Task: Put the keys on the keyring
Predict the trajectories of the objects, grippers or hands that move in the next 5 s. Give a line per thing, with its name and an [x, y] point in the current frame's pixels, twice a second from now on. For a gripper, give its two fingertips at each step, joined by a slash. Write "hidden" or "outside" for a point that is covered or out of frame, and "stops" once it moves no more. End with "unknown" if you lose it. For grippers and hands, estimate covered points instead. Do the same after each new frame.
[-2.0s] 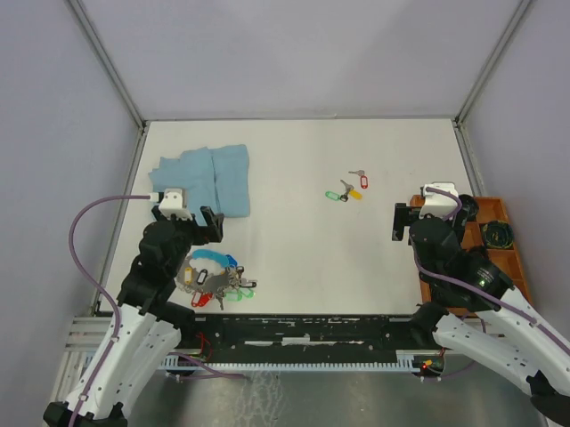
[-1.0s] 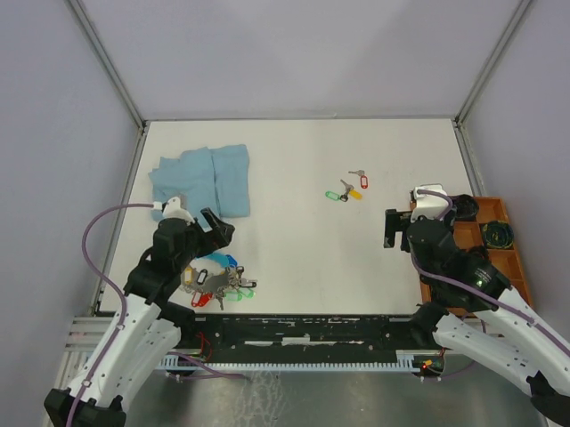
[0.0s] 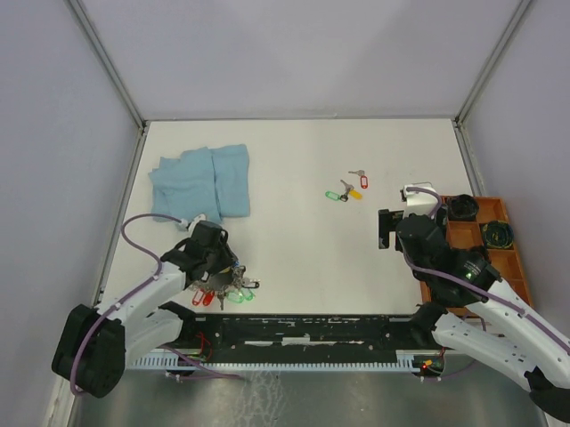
large keyring with blue handle and tagged keys: [218, 278] [250, 267] [277, 255] [279, 254] [279, 254] [294, 255] stops
robot's left gripper: [226, 264]/[235, 258] [263, 254]/[271, 250] [293, 240]/[305, 236] [244, 247]/[257, 240] [254, 255]/[263, 250] [288, 265]/[297, 262] [266, 246]/[276, 241] [246, 254]/[256, 245] [244, 258]/[260, 247] [251, 254]/[265, 243] [259, 254]/[271, 243]
robot's right gripper: [384, 224]/[419, 221] [380, 227]/[414, 222] [360, 238]/[391, 230] [318, 252]/[341, 244] [305, 263]/[325, 254] [313, 255]/[334, 246] [312, 252]/[332, 241] [311, 248]/[328, 240] [310, 243]/[319, 239] [317, 244]/[323, 242] [315, 241]/[320, 239]

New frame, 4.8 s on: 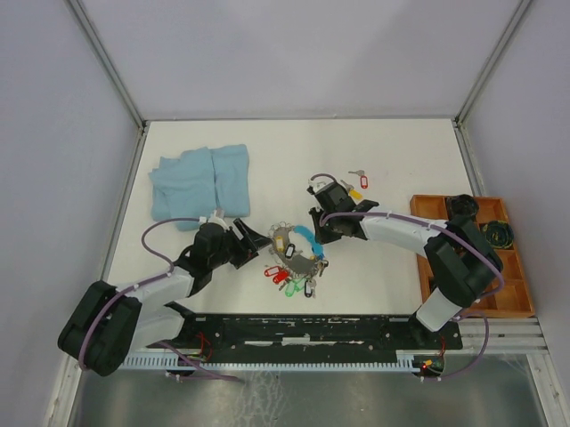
large keyring with blue handle and tagged keys: [297, 255] [297, 255] [292, 255] [288, 255] [288, 251] [290, 242] [292, 236] [295, 236] [300, 234] [305, 231] [305, 231]
robot's left gripper: [258, 252]/[270, 240] [265, 256]/[273, 248] [276, 257]/[283, 250] [274, 255]/[277, 251] [275, 246]/[276, 245] [275, 236]/[276, 236] [279, 231]/[280, 232] [282, 229]/[283, 230] [268, 220]/[279, 228] [265, 224]/[278, 229] [272, 226]/[283, 229]
robot's right gripper: [316, 240]/[318, 239] [313, 243]/[323, 241] [303, 245]/[311, 244] [302, 242]/[310, 242] [302, 242]/[312, 242] [304, 227]/[318, 222] [309, 233]/[322, 222] [311, 232]/[313, 229] [315, 230]/[315, 230] stops

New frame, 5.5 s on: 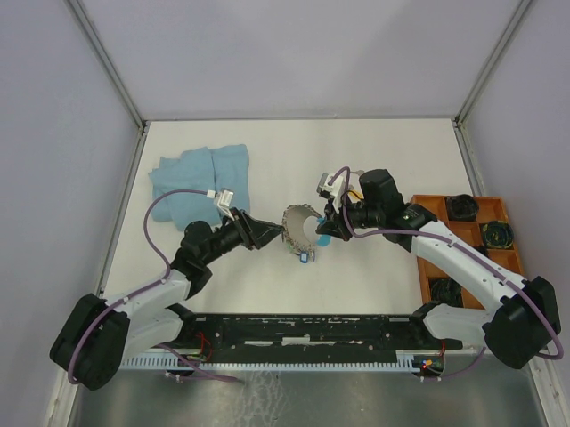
large keyring with blue handle and tagged keys: [305, 231] [303, 231] [301, 231] [299, 231] [297, 237] [296, 240] [297, 240] [297, 240] [295, 244] [291, 251] [287, 257]
robot's left gripper: [276, 225]/[283, 227] [280, 225]/[283, 219] [279, 221]/[280, 212] [278, 217]/[279, 210] [277, 216]/[277, 212] [272, 219]/[272, 216] [273, 221]/[273, 219] [275, 221]/[275, 221] [274, 218]/[274, 218] [279, 212]/[279, 212] [300, 235]/[300, 235]
robot's right gripper: [317, 229]/[317, 229] [315, 226]/[315, 226] [313, 228]/[313, 228] [311, 231]/[311, 231] [307, 238]/[307, 238] [309, 238]/[309, 238] [309, 238]/[309, 238] [309, 237]/[309, 237] [312, 240]/[314, 235] [319, 233]/[327, 221] [312, 233]/[323, 219]

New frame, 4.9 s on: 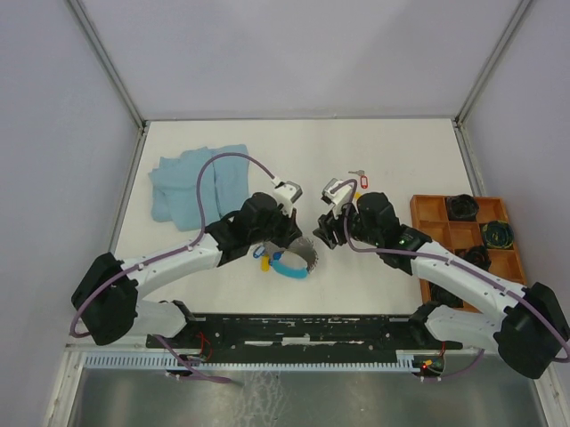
robot's left gripper: [300, 232]/[300, 232] [298, 240]/[298, 240] [299, 242]/[299, 242] [300, 240]/[300, 240] [300, 236]/[300, 236] [299, 235]/[299, 235] [302, 236]/[302, 236] [299, 238]/[299, 238] [287, 234]/[294, 238] [276, 243]/[288, 245] [278, 260]/[289, 244]
robot's right gripper: [313, 232]/[324, 218] [311, 244]/[317, 233] [305, 249]/[311, 238] [300, 250]/[308, 239] [299, 249]/[309, 243] [303, 243]/[315, 240] [295, 249]/[303, 248] [296, 249]/[299, 247] [299, 247]/[302, 243] [300, 244]/[302, 239] [297, 241]/[299, 236]

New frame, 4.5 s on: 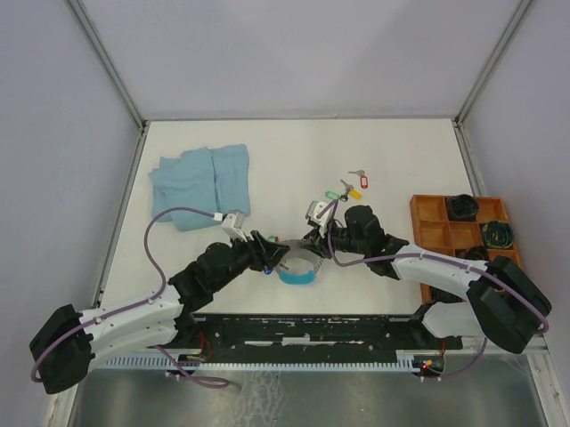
large keyring with blue handle and tagged keys: [293, 261] [296, 258] [297, 259] [296, 262] [294, 263] [291, 255] [286, 247] [284, 243] stops
robot's left gripper: [276, 245]/[288, 246] [279, 260]/[290, 243] [286, 258]/[290, 235] [284, 257]/[286, 234] [283, 258]/[285, 248] [283, 246]/[283, 246] [276, 238]/[276, 238] stops
robot's right gripper: [301, 244]/[303, 239] [297, 241]/[299, 235] [294, 242]/[295, 236] [288, 257]/[288, 251] [290, 274]/[290, 268] [295, 277]/[295, 266] [296, 273]/[300, 256] [287, 257]/[292, 244] [287, 262]/[288, 252] [285, 265]/[286, 256] [284, 268]/[285, 263]

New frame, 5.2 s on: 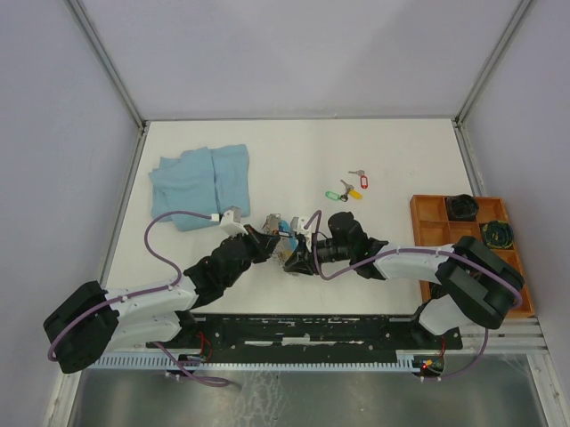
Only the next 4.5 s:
robot's left gripper: [277, 236]/[277, 236] [276, 236]/[276, 236] [275, 236]/[275, 236] [275, 235]/[275, 235] [275, 236]/[275, 236] [275, 236]/[275, 236] [265, 241]/[271, 239] [258, 251]/[268, 249] [268, 251]/[275, 252] [279, 253]/[284, 254]
robot's right gripper: [285, 269]/[285, 266] [285, 268]/[286, 263] [283, 265]/[284, 261] [283, 263]/[284, 259] [283, 262]/[284, 257] [285, 262]/[285, 262] [286, 258]/[286, 258] [287, 253]/[287, 253] stops

